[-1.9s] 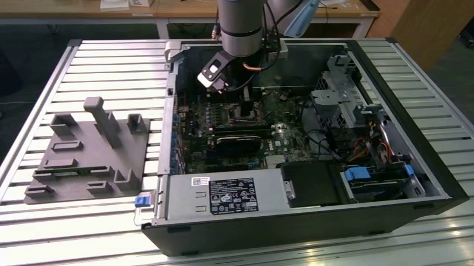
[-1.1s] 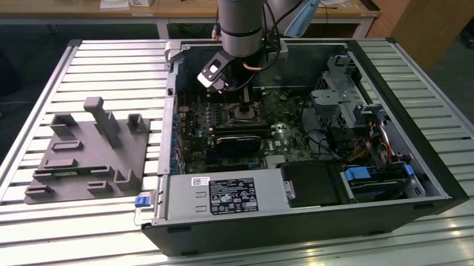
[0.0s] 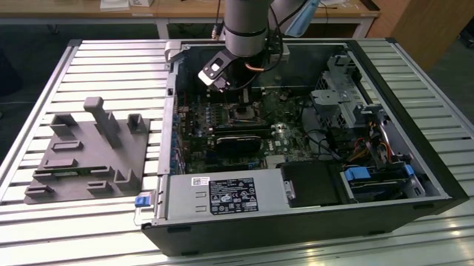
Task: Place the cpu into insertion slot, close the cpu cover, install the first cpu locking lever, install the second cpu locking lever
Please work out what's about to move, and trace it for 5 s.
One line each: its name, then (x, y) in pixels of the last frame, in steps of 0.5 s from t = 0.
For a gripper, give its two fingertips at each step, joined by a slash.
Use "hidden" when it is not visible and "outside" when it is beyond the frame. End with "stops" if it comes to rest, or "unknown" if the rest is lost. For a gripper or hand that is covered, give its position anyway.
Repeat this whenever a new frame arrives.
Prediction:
gripper: (241, 114)/(241, 114) (241, 114)/(241, 114) (244, 114)/(244, 114) (245, 114)/(245, 114) (245, 111)/(245, 111) (245, 107)/(245, 107) (246, 107)/(245, 107) (246, 107)/(246, 107) (246, 107)/(245, 107) (246, 105)/(246, 105) (246, 103)/(246, 103)

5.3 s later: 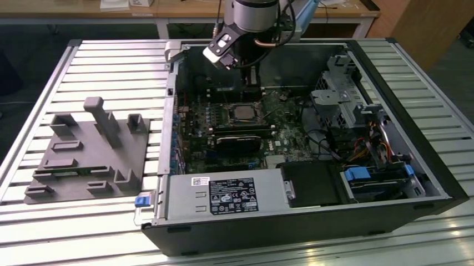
gripper: (246, 101)/(246, 101) (246, 99)/(246, 99) (247, 99)/(246, 99) (248, 99)/(248, 99) (251, 99)/(251, 99) (254, 99)/(254, 99) (258, 99)/(258, 99) (262, 99)/(262, 98) (267, 98)/(267, 98) (272, 98)/(272, 98) (277, 98)/(277, 98)

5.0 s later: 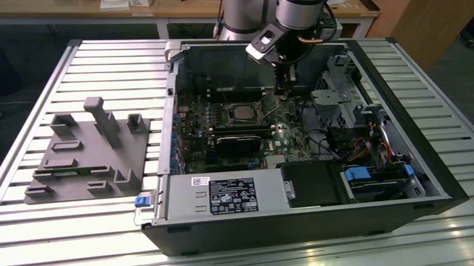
gripper: (277, 98)/(277, 98) (282, 98)/(282, 98) (285, 98)/(285, 97) (285, 98)/(285, 98) (286, 99)/(286, 99) (285, 102)/(285, 102) (285, 103)/(285, 103) (285, 103)/(285, 103) (283, 103)/(283, 103) stops

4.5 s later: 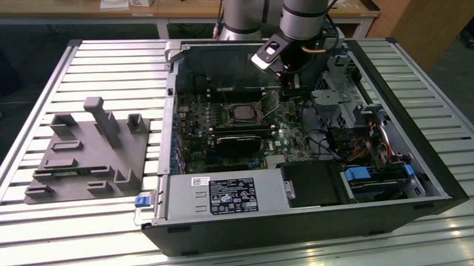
metal CPU socket cover: (270, 104) (269, 104) (268, 103) (265, 102) (263, 101) (260, 101) (256, 104) (249, 109) (244, 112) stops
gripper: (282, 103)/(282, 103) (280, 103)/(280, 103) (277, 103)/(277, 103) (275, 104)/(275, 103) (271, 104)/(271, 104) (267, 104)/(267, 104) (263, 104)/(263, 104) (262, 104)/(262, 104) (262, 104)/(262, 104) (259, 105)/(259, 105) (256, 106)/(256, 106)

